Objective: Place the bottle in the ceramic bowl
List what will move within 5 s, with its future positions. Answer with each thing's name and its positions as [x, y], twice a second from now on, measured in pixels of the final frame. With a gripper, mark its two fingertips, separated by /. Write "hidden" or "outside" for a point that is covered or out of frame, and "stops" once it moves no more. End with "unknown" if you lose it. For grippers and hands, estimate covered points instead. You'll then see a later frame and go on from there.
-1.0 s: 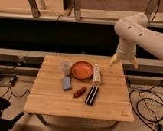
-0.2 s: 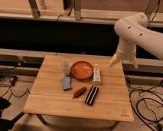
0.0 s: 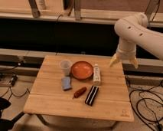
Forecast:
robot's right gripper: [112, 68]/[134, 68] [112, 68]/[134, 68] [112, 68]/[134, 68] [102, 66]/[122, 64] [92, 67]/[110, 66] [93, 68]/[112, 67] [92, 77]/[109, 77] [87, 80]/[103, 79] [88, 80]/[104, 79] [93, 78]/[108, 77] [90, 78]/[104, 76]

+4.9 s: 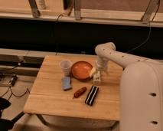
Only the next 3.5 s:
white plastic bottle: [97, 75] [97, 75] [97, 75] [97, 74] [100, 68] [101, 63] [91, 62] [87, 63]
robot's right gripper: [91, 77]/[106, 76] [88, 80]/[101, 78] [90, 81]/[103, 80] [93, 81]/[100, 80] [101, 77]/[102, 77] [101, 69]/[102, 69] [90, 68]/[91, 68] [84, 69]/[91, 68]

